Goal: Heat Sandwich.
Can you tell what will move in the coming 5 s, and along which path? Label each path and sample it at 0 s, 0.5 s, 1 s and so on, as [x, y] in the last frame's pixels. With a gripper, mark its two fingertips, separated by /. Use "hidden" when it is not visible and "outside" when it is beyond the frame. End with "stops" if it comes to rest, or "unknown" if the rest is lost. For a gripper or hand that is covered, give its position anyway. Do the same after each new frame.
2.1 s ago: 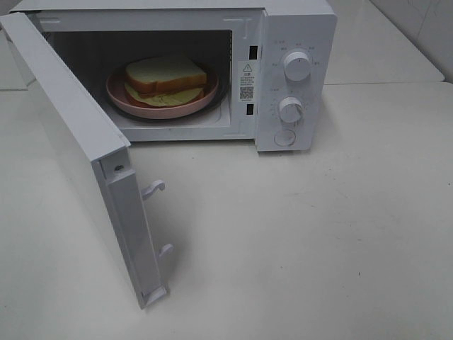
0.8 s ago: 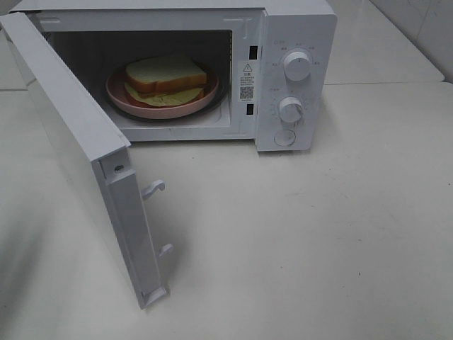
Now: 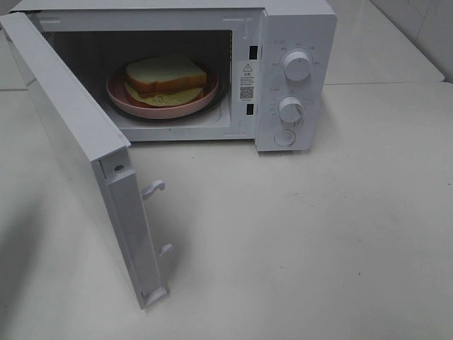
white microwave door: [84, 152] [84, 152] [103, 143] [131, 121] [136, 109] [140, 97] [143, 88] [143, 86] stops
left gripper: outside outside [50, 81]/[53, 89] [89, 93]/[93, 101] [121, 86]/[126, 91] [152, 79]/[158, 81] [171, 74]/[178, 74] [173, 71]/[180, 71] [172, 70]/[179, 70] [172, 62]/[179, 62] [189, 60]/[196, 61]

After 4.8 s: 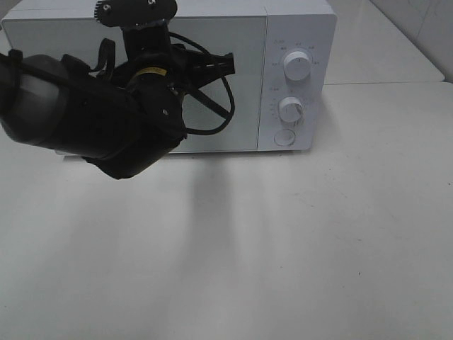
left gripper: [174, 51]/[182, 52] [211, 73]/[218, 76] [241, 91]/[247, 96] outside outside outside outside outside outside outside outside

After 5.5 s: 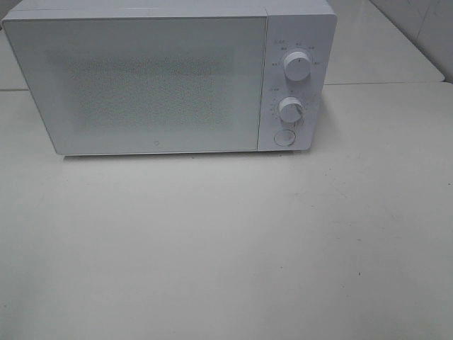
right gripper: outside outside outside outside outside outside [336, 64]/[341, 56] [282, 90]/[291, 84] [285, 97]/[307, 95] [280, 103]/[313, 102] [273, 109]/[318, 107]

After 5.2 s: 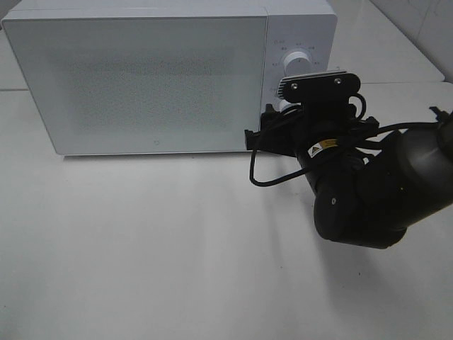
right gripper: [270, 111]/[319, 110] [262, 117]/[317, 113] [269, 109]/[314, 108] [268, 118]/[313, 115] [268, 114]/[311, 112] [273, 112]/[306, 110] [279, 109]/[302, 112] [284, 103]/[297, 118] [290, 98]/[291, 121] [292, 98]/[289, 121] [296, 95]/[295, 124]

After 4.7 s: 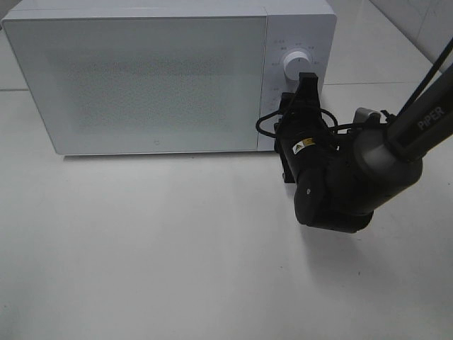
right gripper: [292, 98]/[289, 121] [299, 93]/[299, 126] [308, 100]/[314, 129] [275, 130]/[285, 130] [304, 156]/[315, 135] [371, 199]/[380, 191] [443, 246]/[450, 261] outside outside outside outside

